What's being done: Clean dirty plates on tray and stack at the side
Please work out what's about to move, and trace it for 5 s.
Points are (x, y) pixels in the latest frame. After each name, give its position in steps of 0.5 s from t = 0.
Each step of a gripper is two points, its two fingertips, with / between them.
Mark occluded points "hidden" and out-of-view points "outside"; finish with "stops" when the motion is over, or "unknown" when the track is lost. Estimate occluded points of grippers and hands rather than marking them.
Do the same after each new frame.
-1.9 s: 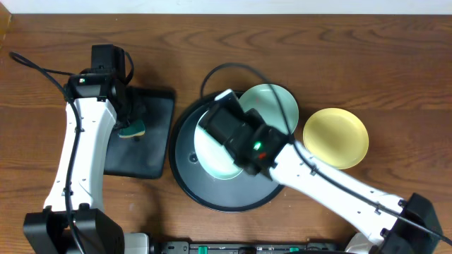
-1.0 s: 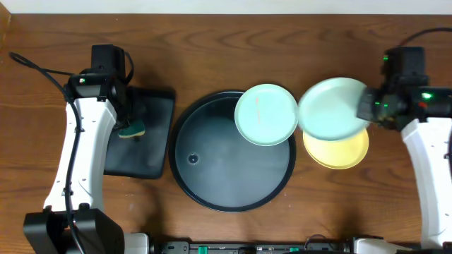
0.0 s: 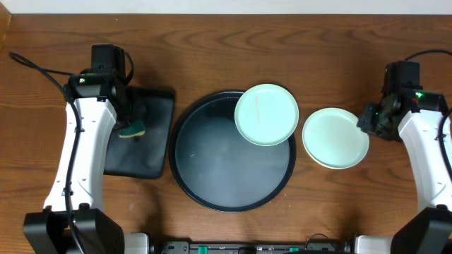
pale green plate: (266, 114) (266, 114) (266, 114) (266, 114) (266, 114) (266, 114) (265, 115) (260, 116) (242, 131) (220, 150) (216, 143)
green and yellow sponge: (132, 121) (132, 121) (132, 121) (132, 120) (132, 120) (132, 120) (132, 120) (132, 120) (141, 119) (153, 118) (178, 126)
robot's left gripper: (127, 115)/(129, 114) (127, 115)/(129, 114) (127, 113)/(129, 112) (127, 113)/(129, 112) (127, 113)/(129, 112) (127, 113)/(129, 112) (127, 113)/(129, 112) (127, 113)/(129, 112) (127, 113)/(129, 112) (152, 111)/(154, 111) (187, 118)/(189, 118)
robot's right gripper: (366, 124)/(376, 128) (317, 103)/(336, 105) (294, 96)/(311, 93) (290, 103)/(300, 101) (290, 100)/(299, 97) (290, 98)/(298, 96) (292, 101)/(296, 100) (287, 103)/(287, 103) (266, 113)/(266, 113) (249, 144)/(249, 144) (246, 137)/(246, 137)

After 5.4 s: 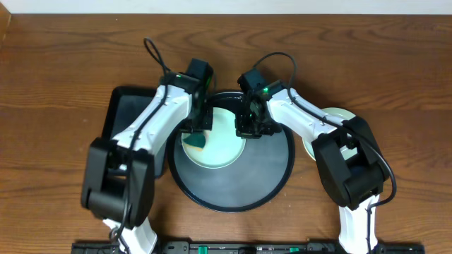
pale green plate: (213, 138) (213, 138) (211, 136) (211, 136) (211, 136) (211, 136) (211, 137) (211, 137) (210, 137) (214, 134) (220, 128)
green and yellow sponge: (196, 133) (211, 138) (199, 139) (206, 134) (214, 132) (219, 132) (221, 134) (219, 142) (205, 134) (183, 124) (159, 120)
robot's left gripper: (198, 129)/(200, 130) (219, 137)/(220, 138) (197, 139)/(198, 139) (207, 133)/(209, 133) (203, 129)/(204, 129) (215, 141)/(216, 141) (214, 127)/(215, 127) (209, 145)/(211, 145) (218, 127)/(219, 126) (185, 119)/(186, 118) (147, 105)/(149, 104)

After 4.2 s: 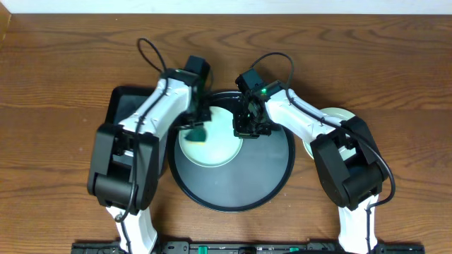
pale green plate: (210, 137) (217, 131) (223, 125) (229, 119) (232, 114) (232, 121) (270, 120) (333, 114) (341, 125) (336, 138) (336, 138)
green and yellow sponge: (196, 127) (172, 122) (147, 117) (128, 114) (128, 114) (128, 114) (128, 114) (128, 114) (127, 116) (128, 119) (140, 127)
robot's left gripper: (196, 126)/(198, 126) (174, 113)/(176, 113) (132, 105)/(133, 105) (125, 106)/(126, 106) (125, 106)/(127, 106) (125, 106)/(127, 106) (125, 106)/(127, 106) (125, 107)/(127, 106) (125, 107)/(127, 107) (123, 112)/(125, 111) (137, 123)/(139, 122)
robot's right gripper: (241, 137)/(241, 137) (241, 137)/(241, 137) (251, 122)/(251, 122) (255, 105)/(255, 105) (251, 104)/(251, 104) (252, 105)/(252, 105) (293, 91)/(293, 91) (381, 111)/(381, 111) (370, 133)/(375, 135) (352, 112)/(366, 117) (338, 107)/(353, 111)

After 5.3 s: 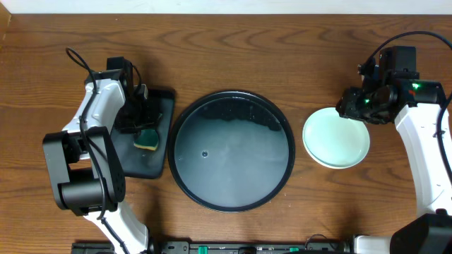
robot's left gripper: (140, 128)/(158, 126) (131, 118)/(155, 115) (116, 101)/(144, 98) (116, 101)/(144, 98) (116, 101)/(144, 98) (116, 101)/(144, 98) (116, 101)/(144, 98) (116, 101)/(144, 98) (116, 95)/(144, 92) (112, 101)/(144, 104) (126, 135)/(155, 138)
robot's right gripper: (338, 107)/(353, 110) (338, 109)/(355, 112) (358, 74)/(403, 78) (378, 103)/(432, 105) (378, 90)/(433, 88) (344, 133)/(388, 130) (337, 142)/(378, 139) (334, 145)/(374, 142) stops

